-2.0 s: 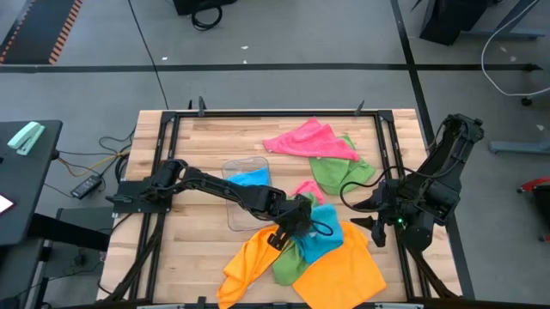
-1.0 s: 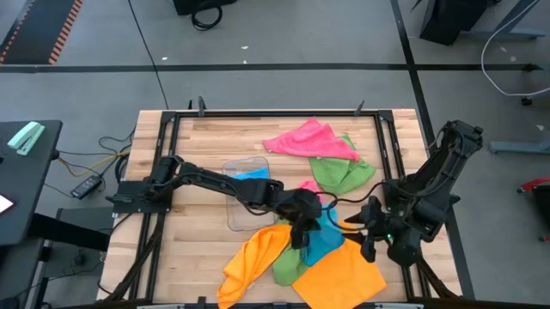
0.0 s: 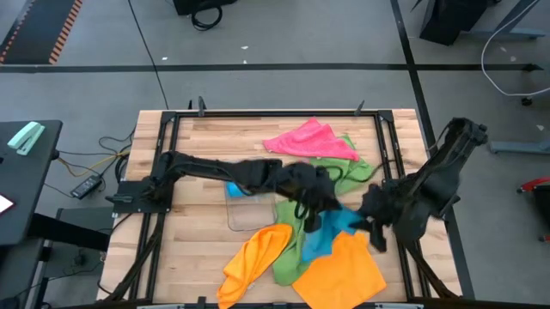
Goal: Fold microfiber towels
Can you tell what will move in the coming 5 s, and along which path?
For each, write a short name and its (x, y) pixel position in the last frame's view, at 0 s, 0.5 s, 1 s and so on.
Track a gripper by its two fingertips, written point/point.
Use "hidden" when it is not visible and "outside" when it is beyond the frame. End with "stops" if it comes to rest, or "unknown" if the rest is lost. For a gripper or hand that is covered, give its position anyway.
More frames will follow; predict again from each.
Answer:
blue microfiber towel: (328, 231) (325, 196) (328, 195) (331, 195) (332, 201) (334, 207) (334, 218) (334, 228) (333, 225) (329, 229) (325, 225)
robot's left gripper: (341, 210)/(341, 210) (342, 168)/(342, 169) (344, 168)/(344, 168) (346, 170)/(346, 171) (349, 177)/(349, 179) (349, 184)/(349, 184) (350, 200)/(349, 200) (350, 206)/(349, 207) (349, 209)/(349, 211) (350, 208)/(350, 209) (342, 210)/(342, 211)
robot's right gripper: (349, 225)/(349, 217) (361, 186)/(360, 174) (357, 179)/(357, 167) (361, 167)/(360, 155) (357, 176)/(354, 163) (353, 181)/(350, 167) (357, 190)/(351, 177) (354, 202)/(346, 188) (358, 213)/(349, 200) (349, 213)/(344, 206) (357, 199)/(357, 199)

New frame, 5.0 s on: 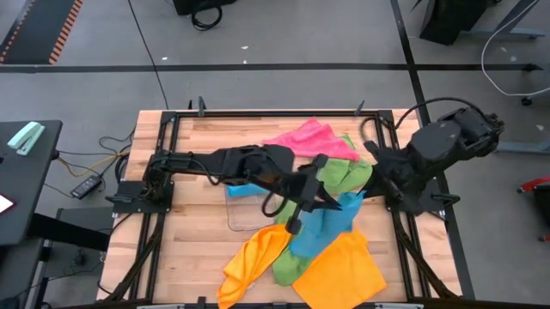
robot's left gripper: (342, 210)/(342, 211) (328, 219)/(328, 220) (316, 210)/(319, 218) (311, 215)/(316, 224) (310, 228)/(317, 240) (312, 223)/(322, 239) (315, 221)/(324, 235) (315, 218)/(322, 227) (327, 231)/(330, 237) (328, 217)/(334, 226) (311, 219)/(316, 225)
robot's right gripper: (357, 199)/(357, 199) (355, 203)/(355, 203) (350, 207)/(350, 207) (344, 200)/(344, 200) (332, 190)/(332, 190) (327, 186)/(327, 186) (325, 185)/(325, 184) (326, 190)/(326, 190) (325, 189)/(325, 189) stops

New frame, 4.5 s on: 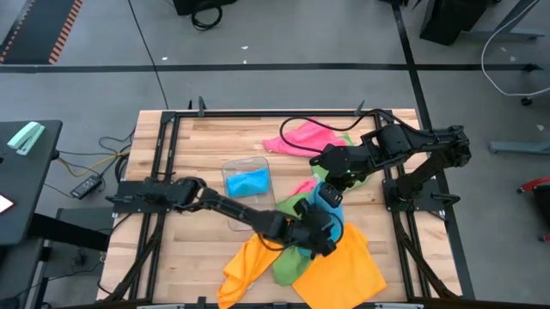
robot's left gripper: (328, 217)/(334, 226) (311, 219)/(316, 225) (305, 218)/(309, 224) (299, 216)/(311, 230) (301, 215)/(312, 227) (301, 220)/(307, 226) (304, 226)/(308, 231) (303, 219)/(313, 230) (311, 219)/(314, 223) (314, 232)/(314, 232) (297, 228)/(297, 229)
robot's right gripper: (322, 187)/(322, 187) (322, 186)/(322, 186) (322, 186)/(322, 186) (321, 187)/(322, 186) (322, 186)/(322, 186) (322, 187)/(322, 186) (322, 186)/(322, 186) (322, 186)/(322, 186) (323, 189)/(323, 189) (323, 189)/(323, 188) (338, 192)/(338, 192)

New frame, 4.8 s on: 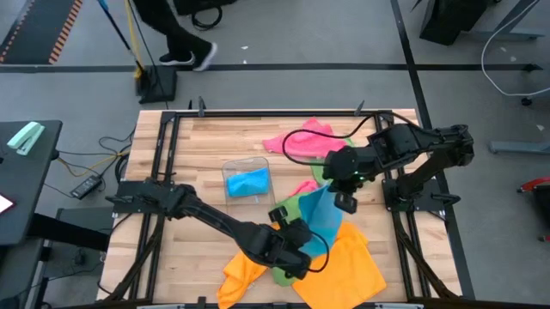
blue microfiber towel: (320, 220) (322, 203) (324, 186) (327, 169) (325, 192) (323, 215) (323, 234) (326, 248) (328, 262) (327, 256) (326, 250)
robot's left gripper: (302, 231)/(302, 231) (295, 211)/(295, 211) (296, 181)/(296, 181) (294, 141)/(294, 141) (292, 181)/(292, 182) (290, 246)/(290, 246) (299, 284)/(299, 285) outside outside (296, 274)/(297, 275) (291, 247)/(291, 247)
robot's right gripper: (330, 191)/(330, 190) (351, 194)/(351, 194) (368, 193)/(368, 193) (371, 162)/(371, 161) (374, 201)/(374, 201) (380, 249)/(380, 249) (389, 276)/(389, 275) (404, 293)/(404, 293) (398, 290)/(398, 289) (378, 246)/(378, 246) (365, 224)/(365, 224)

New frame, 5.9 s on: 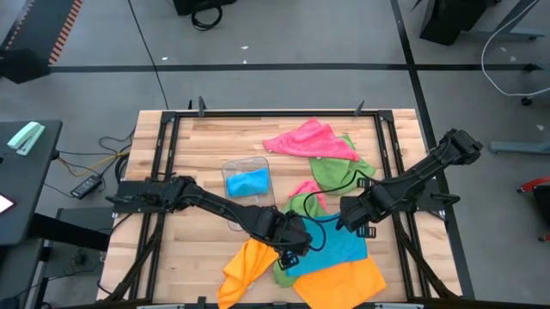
robot's left gripper: (284, 239)/(285, 240) (284, 239)/(285, 240) (284, 239)/(285, 240) (281, 234)/(282, 236) (276, 221)/(282, 230) (281, 226)/(286, 235) (285, 250)/(289, 261) (283, 272)/(284, 288) (287, 281)/(288, 294) (276, 297)/outside (264, 292)/(264, 302)
robot's right gripper: (360, 210)/(360, 210) (358, 210)/(358, 209) (355, 211)/(355, 210) (355, 209)/(355, 209) (355, 209)/(355, 209) (353, 210)/(353, 210) (355, 209)/(355, 200) (333, 248)/(331, 235) (326, 274)/(323, 261) (311, 302)/(307, 287) (303, 304)/(300, 288)

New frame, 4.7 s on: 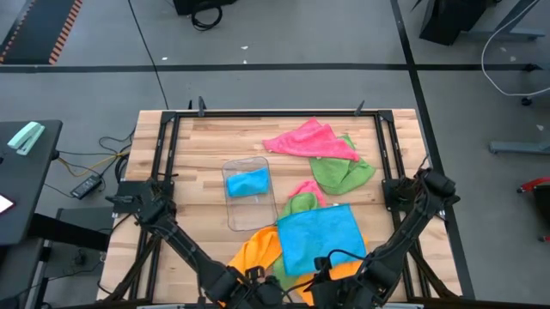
robot's left gripper: (271, 302)/outside (263, 282)/(262, 290) (241, 267)/(239, 271) (227, 265)/(226, 268) (231, 262)/(231, 263) (217, 249)/(217, 250) (216, 241)/(216, 243) stops
robot's right gripper: (308, 307)/(305, 291) (297, 296)/(294, 280) (278, 290)/(279, 273) (273, 304)/(275, 288) (277, 290)/(278, 275) (267, 280)/(271, 266) (264, 278)/(267, 263) (277, 286)/(281, 268) (282, 278)/(285, 262) (285, 277)/(288, 262) (290, 278)/(293, 263)

